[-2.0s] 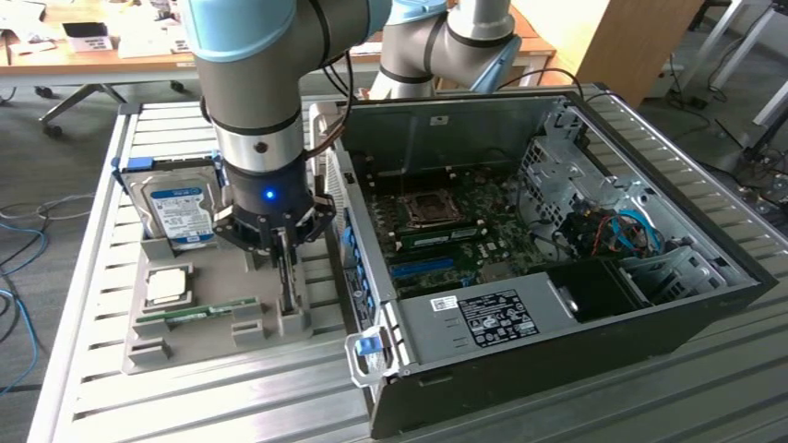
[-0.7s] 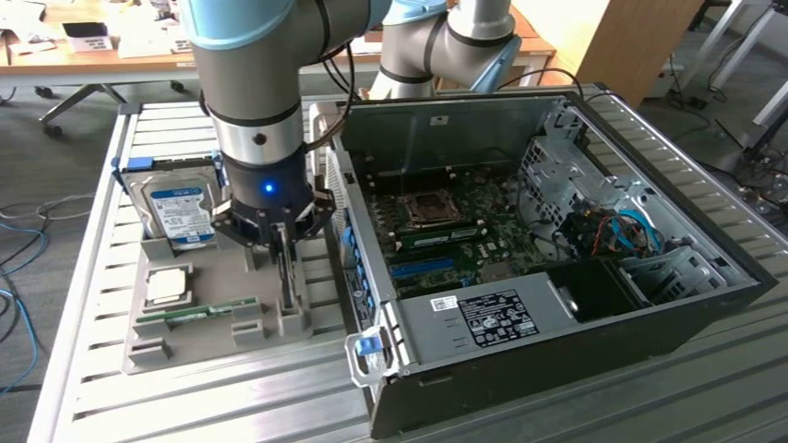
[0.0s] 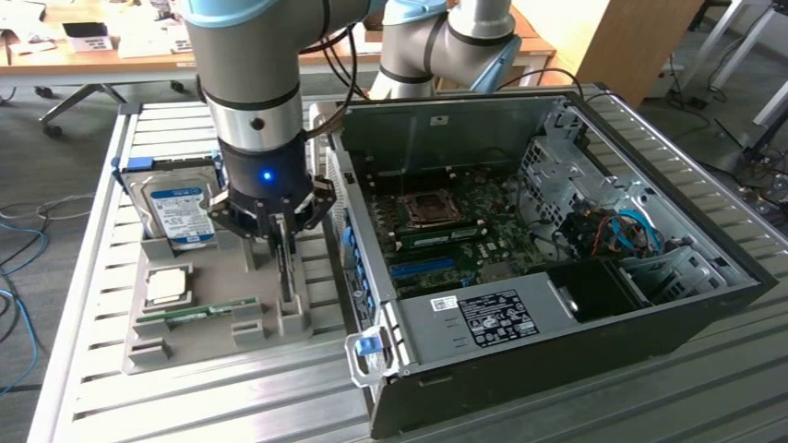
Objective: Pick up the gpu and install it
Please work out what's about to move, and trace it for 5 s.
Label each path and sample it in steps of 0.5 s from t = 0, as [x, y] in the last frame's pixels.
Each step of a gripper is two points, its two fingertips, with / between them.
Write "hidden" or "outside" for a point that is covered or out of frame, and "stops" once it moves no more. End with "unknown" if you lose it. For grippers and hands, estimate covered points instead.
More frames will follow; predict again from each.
graphics card: [286, 260] [284, 253] [282, 245] [281, 237] [280, 231] [279, 226] [278, 223] [278, 221] [278, 218] stops
gripper: [290, 250]/[276, 253] [289, 243]/[275, 246] [288, 235]/[273, 238] [287, 228]/[272, 230] [286, 221]/[271, 223] [286, 217]/[270, 219] [286, 214]/[270, 216] [285, 211]/[269, 214] stops

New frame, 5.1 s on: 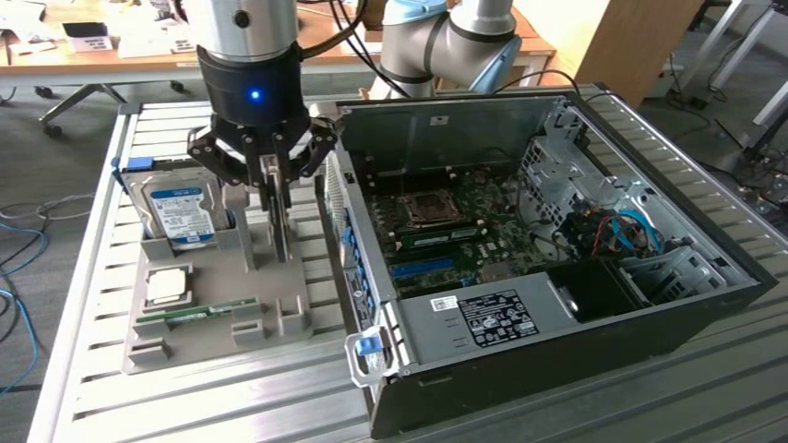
graphics card: [277, 214] [277, 213] [276, 209] [276, 206] [276, 203] [275, 198] [273, 193] [273, 188] [272, 183] [271, 179] [271, 175]
gripper: [284, 205]/[268, 207] [284, 203]/[268, 205] [284, 201]/[268, 203] [284, 198]/[267, 200] [283, 195]/[267, 197] [283, 191]/[266, 193] [282, 186]/[265, 188] [281, 181]/[264, 183] [281, 176]/[263, 177] [280, 171]/[263, 173] [280, 169]/[262, 170]

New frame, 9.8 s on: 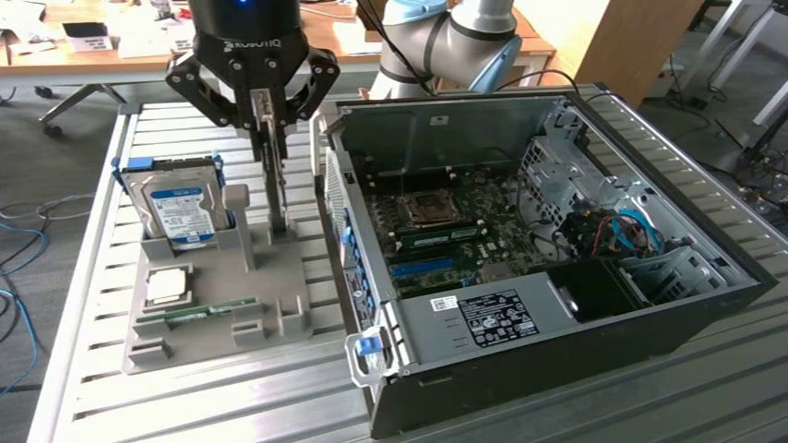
graphics card: [271, 161] [274, 161] [276, 161] [279, 161] [281, 161] [285, 160] [289, 159] [293, 159] [298, 159] [303, 158] [306, 157]
gripper: [279, 155]/[261, 157] [281, 155]/[262, 157] [282, 155]/[264, 157] [285, 155]/[267, 157] [288, 154]/[270, 156] [291, 154]/[273, 156] [295, 154]/[278, 155] [299, 153]/[282, 155] [304, 153]/[286, 155] [308, 152]/[291, 154] [310, 151]/[293, 153]

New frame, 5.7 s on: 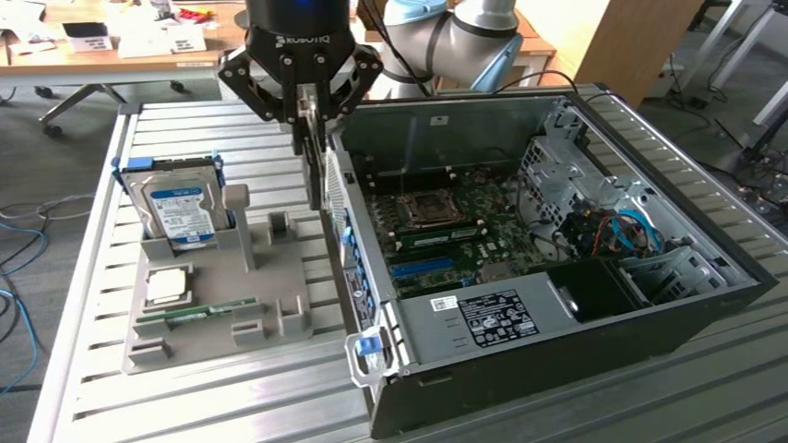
graphics card: [311, 156] [321, 156] [330, 155] [339, 154] [348, 154] [358, 153] [368, 152] [377, 150] [385, 149] [395, 148] [404, 147]
gripper: [317, 150]/[299, 151] [324, 149]/[307, 150] [332, 147]/[315, 149] [341, 146]/[324, 148] [350, 146]/[334, 147] [360, 145]/[343, 146] [369, 144]/[352, 145] [378, 143]/[361, 144] [386, 142]/[371, 143] [395, 141]/[380, 142] [404, 140]/[389, 141]

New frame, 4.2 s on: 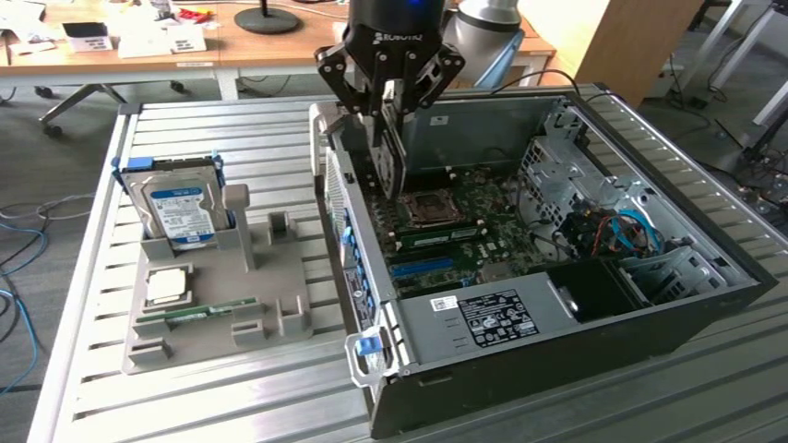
graphics card: [389, 149] [399, 148] [408, 147] [416, 146] [425, 145] [433, 144] [442, 144] [449, 143] [458, 142] [467, 141] [474, 140]
gripper: [390, 141]/[374, 143] [399, 141]/[383, 142] [408, 140]/[392, 141] [416, 139]/[401, 140] [425, 138]/[410, 139] [433, 137]/[418, 138] [441, 136]/[426, 138] [449, 135]/[434, 137] [457, 134]/[443, 136] [466, 133]/[452, 135] [473, 133]/[459, 134]

